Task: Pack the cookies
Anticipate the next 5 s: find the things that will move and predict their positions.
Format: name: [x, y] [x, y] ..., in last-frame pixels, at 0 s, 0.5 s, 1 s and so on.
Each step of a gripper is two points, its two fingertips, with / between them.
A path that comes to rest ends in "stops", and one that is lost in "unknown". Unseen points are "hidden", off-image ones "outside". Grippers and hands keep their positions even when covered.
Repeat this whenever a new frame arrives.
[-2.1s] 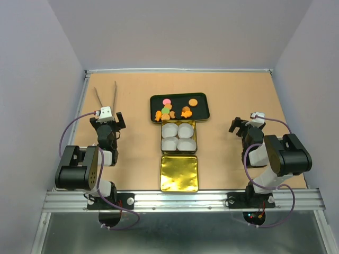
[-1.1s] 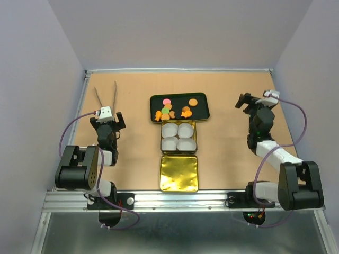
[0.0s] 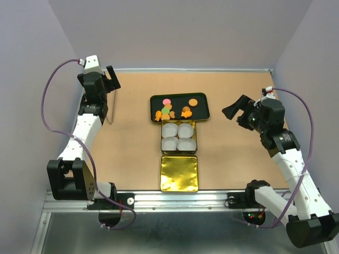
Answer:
metal tongs: [108, 102] [108, 102] [108, 102] [108, 102] [108, 102] [109, 102] [112, 99] [122, 96] [145, 99] [151, 109] [149, 117]
robot's left gripper: [95, 82]/[113, 77] [103, 109]/[118, 104] [99, 117]/[114, 111] [102, 124]/[117, 120] [102, 115]/[117, 112] [103, 111]/[116, 108] [108, 109]/[112, 108] [120, 100]/[123, 100] [145, 107]/[149, 107] [145, 116]/[149, 117] [143, 125]/[147, 126]
robot's right gripper: [224, 109]/[238, 116] [223, 107]/[239, 114] [224, 111]/[240, 117] [224, 111]/[240, 117] [224, 113]/[241, 119] [225, 114]/[243, 120] [226, 115]/[244, 120] [222, 106]/[240, 111] [199, 86]/[210, 93] [180, 93]/[191, 99] [187, 101]/[198, 107]

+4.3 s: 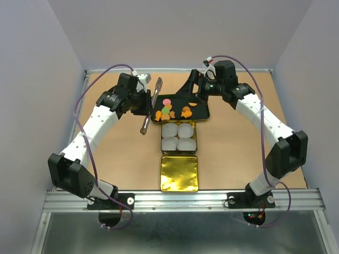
metal tongs: [151, 106] [150, 114] [148, 122] [147, 126] [146, 124] [148, 125] [149, 124] [149, 128] [150, 130] [150, 125] [150, 119]
robot's left gripper: [150, 112]/[153, 112] [143, 121]/[147, 121] [145, 130]/[149, 130] [144, 130]/[150, 131] [141, 129]/[148, 129] [142, 128]/[150, 129] [142, 127]/[150, 128] [143, 132]/[151, 133] [145, 134]/[152, 135] [146, 129]/[152, 130] [146, 122]/[152, 123]
robot's right gripper: [176, 94]/[187, 100] [187, 101]/[198, 107] [188, 104]/[199, 111] [188, 106]/[200, 112] [188, 107]/[200, 114] [187, 109]/[200, 116] stops

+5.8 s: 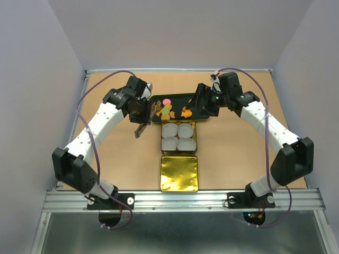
metal tongs: [148, 119] [152, 131] [155, 136] [156, 136] [156, 136] [156, 137] [157, 133] [158, 124] [160, 117] [162, 109] [164, 107]
orange fish-shaped cookie: [158, 111] [164, 122] [168, 127] [169, 127] [168, 131] [169, 133] stops
robot's left gripper: [144, 123]/[150, 123] [148, 136]/[154, 138] [150, 138]/[156, 139] [152, 139]/[157, 141] [151, 139]/[157, 140] [150, 138]/[158, 140] [151, 133]/[160, 135] [152, 124]/[161, 127] [152, 118]/[161, 120] [154, 113]/[163, 115] [157, 111]/[166, 114]
robot's right gripper: [186, 108]/[199, 113] [187, 110]/[201, 115] [189, 110]/[203, 116] [190, 110]/[203, 116] [190, 110]/[203, 116] [190, 110]/[203, 116] [190, 110]/[203, 116] [190, 110]/[203, 116] [190, 110]/[203, 116] [189, 114]/[203, 119] [190, 114]/[205, 117]

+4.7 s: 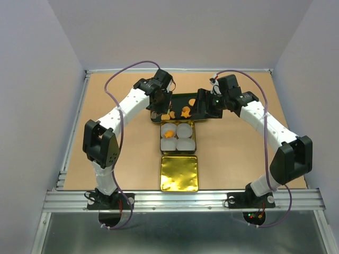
metal tongs: [163, 106] [164, 108] [164, 108] [166, 98] [162, 100] [150, 113] [151, 127] [155, 136] [157, 143] [155, 146] [154, 149]
orange flower-shaped cookie: [168, 106] hidden hidden hidden hidden [160, 104] [164, 119] [169, 129] [171, 136] [168, 139] [166, 142]
robot's left gripper: [156, 111]/[165, 113] [158, 112]/[166, 114] [158, 112]/[165, 114] [162, 100]/[169, 102] [158, 103]/[165, 104] [144, 117]/[152, 118] [144, 128]/[151, 130] [148, 139]/[155, 141] [151, 145]/[158, 147] [147, 150]/[154, 152] [148, 151]/[154, 152]
robot's right gripper: [189, 113]/[204, 117] [191, 115]/[206, 117] [191, 115]/[206, 116] [191, 114]/[206, 117] [191, 116]/[206, 118] [194, 126]/[210, 130] [203, 133]/[219, 137] [213, 132]/[228, 139] [215, 133]/[229, 140] stops

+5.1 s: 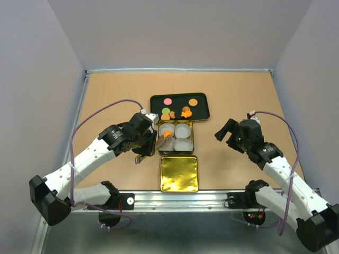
metal tongs: [154, 149] [155, 148] [156, 143] [159, 135] [166, 120] [165, 112] [165, 109] [165, 107] [165, 108] [164, 109] [165, 104]
robot's left gripper: [148, 151]/[154, 153] [146, 151]/[156, 154] [148, 146]/[158, 148] [151, 136]/[161, 139] [160, 122]/[168, 125] [157, 112]/[166, 115] [154, 107]/[165, 111] [158, 110]/[168, 113] [157, 112]/[167, 115] [159, 112]/[167, 114] [160, 108]/[167, 110]
robot's right gripper: [216, 134]/[231, 142] [216, 134]/[231, 143] [216, 134]/[231, 143] [217, 134]/[232, 142] [218, 135]/[233, 142] [217, 135]/[234, 140] [216, 132]/[233, 135] stops

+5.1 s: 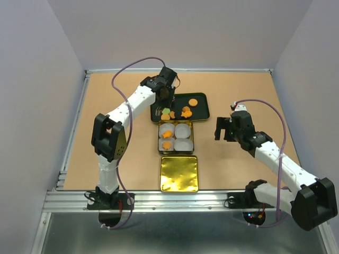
metal tongs: [165, 103] [163, 102] [165, 116] [163, 124] [163, 134] [165, 135] [168, 135] [169, 136] [170, 128] [175, 117] [177, 110]
pink round cookie: hidden [169, 96] [175, 108] [178, 114] [176, 126] [178, 127] [181, 129] [183, 135] stops
robot's left gripper: [160, 105]/[167, 107] [158, 105]/[165, 106] [159, 119]/[165, 121] [157, 126]/[163, 129] [156, 136]/[162, 139] [159, 136]/[165, 139] [162, 136]/[168, 139] [161, 136]/[170, 140] [164, 127]/[173, 131] [167, 118]/[176, 122] [172, 111]/[181, 115]
robot's right gripper: [216, 133]/[234, 133] [214, 132]/[231, 133] [209, 128]/[226, 131] [207, 133]/[222, 140] [210, 134]/[224, 142] [211, 134]/[226, 142] [212, 134]/[227, 142] [212, 134]/[227, 142] [212, 134]/[227, 142] [213, 134]/[228, 141] [210, 122]/[226, 127]

